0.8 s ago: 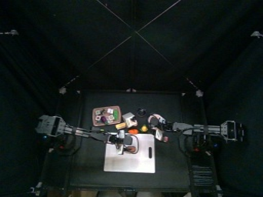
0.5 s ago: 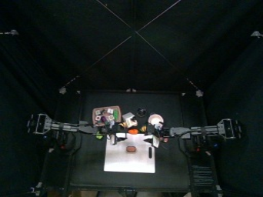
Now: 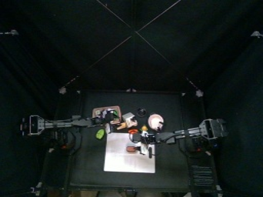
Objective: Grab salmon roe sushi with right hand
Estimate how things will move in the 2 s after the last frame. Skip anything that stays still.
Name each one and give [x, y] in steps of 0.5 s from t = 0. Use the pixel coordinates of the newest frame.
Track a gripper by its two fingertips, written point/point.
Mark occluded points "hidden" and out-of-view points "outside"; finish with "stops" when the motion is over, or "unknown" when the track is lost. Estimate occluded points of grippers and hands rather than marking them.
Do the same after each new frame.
robot's left gripper: [121, 118]/[123, 127] [114, 116]/[116, 125] [107, 116]/[109, 125] stops
robot's right gripper: [136, 150]/[137, 142] [129, 153]/[130, 144] [130, 154]/[131, 145] [129, 155]/[129, 146] [129, 155]/[129, 147]

